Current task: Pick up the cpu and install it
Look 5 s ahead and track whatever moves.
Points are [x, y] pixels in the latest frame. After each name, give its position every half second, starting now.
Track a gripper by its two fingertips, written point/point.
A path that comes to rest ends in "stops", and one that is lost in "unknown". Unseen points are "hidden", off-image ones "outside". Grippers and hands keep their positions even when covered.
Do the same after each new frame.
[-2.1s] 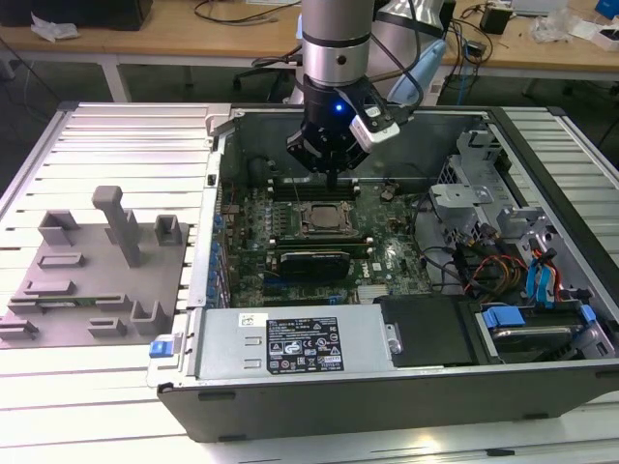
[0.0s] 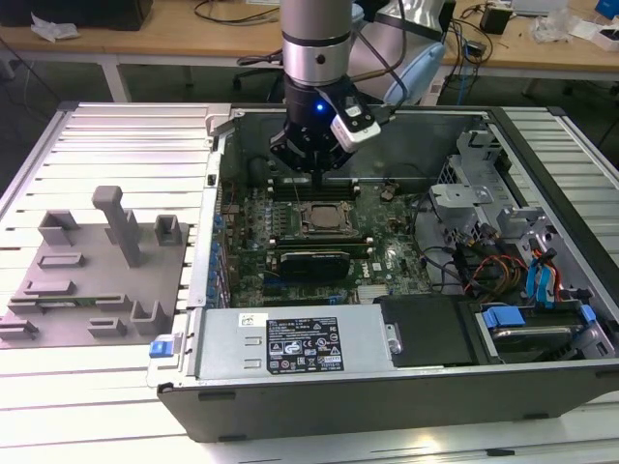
gripper: [318, 190]/[317, 190] [312, 190]/[312, 190] [307, 191]/[306, 191] [300, 191]/[299, 191] [295, 191]/[294, 191] [288, 191]/[288, 191] [287, 190]/[286, 190] [285, 187]/[284, 187] [282, 179]/[282, 179] [283, 176]/[283, 176] [293, 177]/[293, 177]

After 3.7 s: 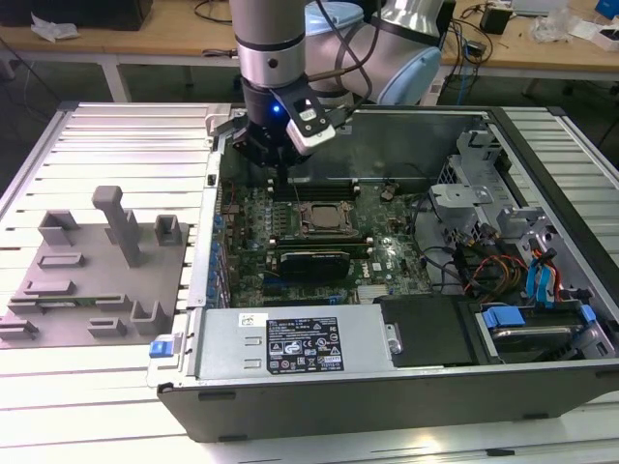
thin metal CPU socket locking lever: [297, 193] [297, 193] [299, 193] [302, 192] [308, 193] [315, 194] [320, 194] stops
gripper: [284, 185]/[283, 185] [282, 177]/[282, 177] [286, 176]/[286, 176] [299, 177]/[298, 177] [307, 178]/[307, 178] [307, 180]/[307, 180] [308, 183]/[308, 183] [309, 186]/[309, 186] [312, 190]/[312, 190] [319, 192]/[318, 192] [320, 192]/[319, 192]

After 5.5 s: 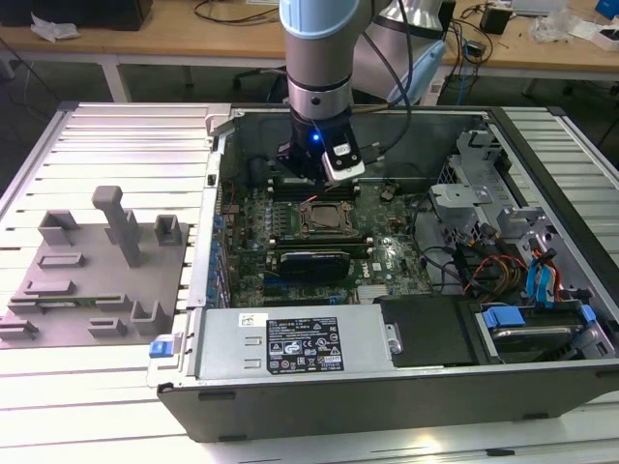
gripper: [320, 194]/[320, 193] [321, 193]/[321, 193] [324, 194]/[323, 194] [325, 195]/[324, 195] [325, 196]/[325, 196] [325, 194]/[325, 194] [325, 197]/[324, 197] [328, 200]/[328, 200] [329, 202]/[329, 202] stops

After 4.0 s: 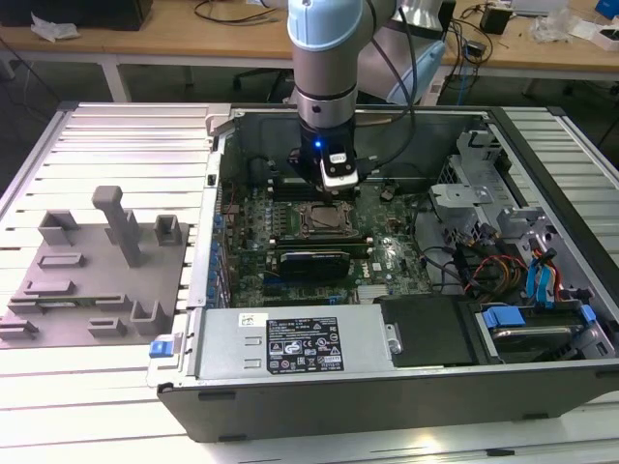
gripper: [329, 202]/[329, 202] [329, 203]/[329, 203] [332, 203]/[332, 203] [333, 203]/[333, 203] [334, 197]/[334, 197] [335, 197]/[335, 196] [335, 202]/[335, 202] [332, 210]/[332, 210] stops

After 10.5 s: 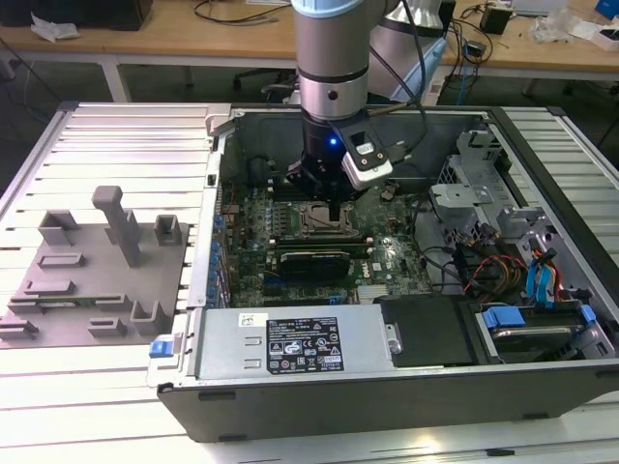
gripper: [334, 217]/[334, 217] [335, 219]/[334, 219] [333, 221]/[333, 221] [332, 223]/[332, 223] [330, 225]/[329, 226] [323, 227]/[323, 227] [320, 230]/[320, 230] [320, 232]/[319, 232] [319, 232]/[319, 232] stops

